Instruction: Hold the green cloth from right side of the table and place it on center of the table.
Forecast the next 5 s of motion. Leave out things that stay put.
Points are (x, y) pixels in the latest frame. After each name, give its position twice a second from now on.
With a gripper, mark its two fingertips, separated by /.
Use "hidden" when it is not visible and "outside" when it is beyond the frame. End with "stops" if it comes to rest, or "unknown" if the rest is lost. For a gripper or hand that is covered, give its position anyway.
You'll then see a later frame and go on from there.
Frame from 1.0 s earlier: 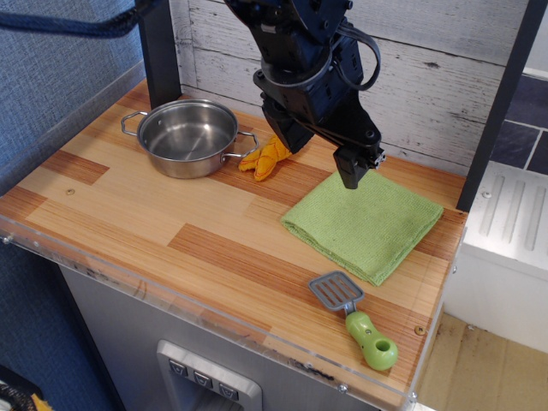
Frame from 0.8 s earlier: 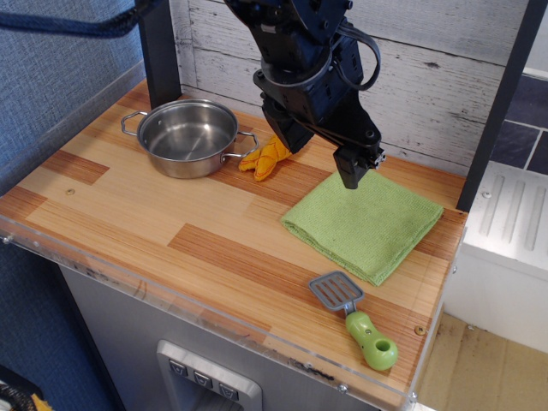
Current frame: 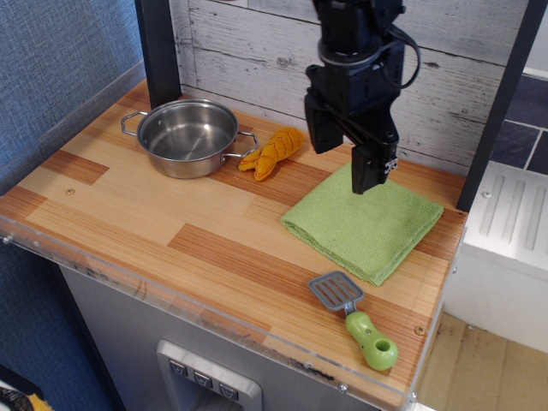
green cloth: (363, 220) (363, 220) (363, 220) (354, 220) (309, 219) (267, 224) (226, 237) (207, 245) (200, 244) (217, 243) (241, 242)
black robot gripper: (326, 150)/(361, 190) (336, 169)/(365, 209) (342, 189)/(371, 231) (338, 198)/(363, 239) (293, 198)/(318, 240) (249, 200)/(276, 241) (208, 211)/(237, 253) (190, 218)/(221, 260) (186, 211)/(217, 252) (190, 189)/(221, 230) (193, 165)/(224, 207)

